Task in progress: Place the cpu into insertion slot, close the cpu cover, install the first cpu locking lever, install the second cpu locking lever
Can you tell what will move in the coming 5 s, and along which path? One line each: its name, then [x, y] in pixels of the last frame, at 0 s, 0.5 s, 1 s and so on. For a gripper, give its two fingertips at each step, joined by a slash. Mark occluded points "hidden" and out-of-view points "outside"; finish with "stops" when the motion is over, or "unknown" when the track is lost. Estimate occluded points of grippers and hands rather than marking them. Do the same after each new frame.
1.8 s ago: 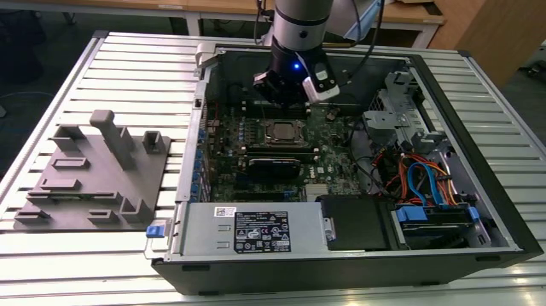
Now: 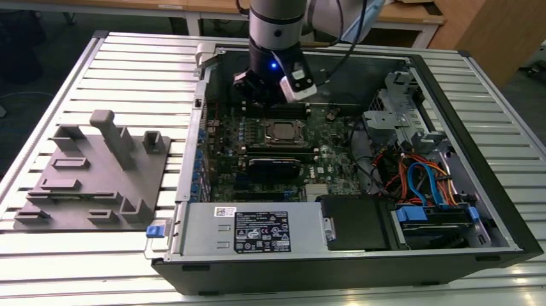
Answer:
gripper: [267, 117]/[267, 117] [261, 117]/[261, 117] [258, 117]/[258, 117] [257, 115]/[257, 115] [257, 113]/[257, 113] [256, 110]/[256, 110] [256, 107]/[256, 107] [256, 107]/[256, 107] [256, 107]/[256, 107] [259, 107]/[259, 107] [262, 107]/[262, 107]

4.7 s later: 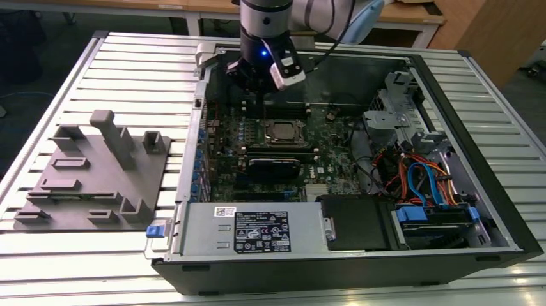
metal cpu locking lever: [264, 110] [266, 110] [270, 111] [276, 113] stops

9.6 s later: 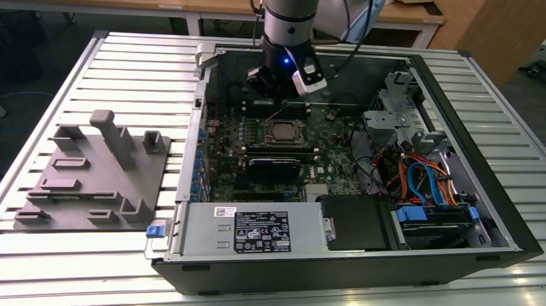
gripper: [277, 112]/[277, 112] [277, 111]/[277, 111] [280, 110]/[280, 110] [281, 110]/[281, 110] [283, 111]/[283, 111] [285, 111]/[285, 111] [288, 112]/[288, 112] [288, 114]/[288, 114] stops

